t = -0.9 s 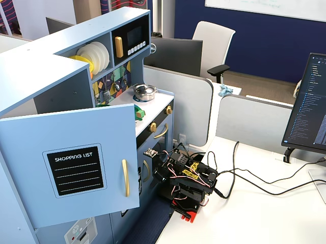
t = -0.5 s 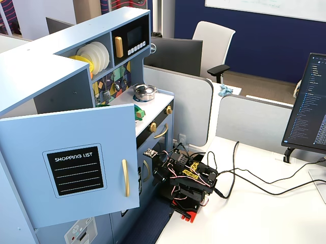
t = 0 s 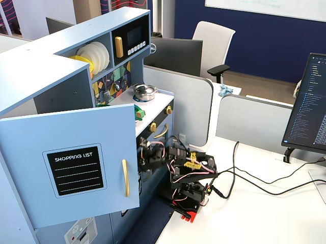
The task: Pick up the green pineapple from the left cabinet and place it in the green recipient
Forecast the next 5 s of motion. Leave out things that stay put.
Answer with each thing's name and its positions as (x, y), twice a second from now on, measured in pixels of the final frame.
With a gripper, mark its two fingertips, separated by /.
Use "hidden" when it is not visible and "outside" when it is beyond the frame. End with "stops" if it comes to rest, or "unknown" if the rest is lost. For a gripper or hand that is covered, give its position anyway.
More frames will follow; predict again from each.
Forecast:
black robot gripper: (126, 176)/(128, 179) (116, 166)/(117, 172) (105, 160)/(107, 168) (96, 160)/(98, 171) (86, 161)/(89, 173) (78, 162)/(81, 175) (75, 167)/(78, 177) (75, 171)/(77, 178) (95, 165)/(97, 172) (109, 144)/(109, 151) (110, 116)/(107, 122)

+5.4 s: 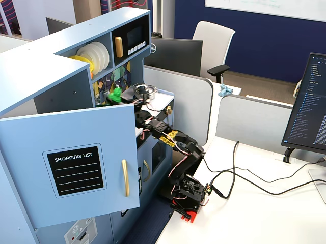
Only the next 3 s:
green toy pineapple: (115, 95) (107, 100) hidden hidden hidden hidden hidden
black robot gripper: (110, 93)/(106, 99) (109, 96)/(99, 104) (108, 99)/(103, 104) (126, 137)/(126, 141) (144, 169)/(145, 171) (153, 186)/(155, 188) (151, 187)/(153, 189)

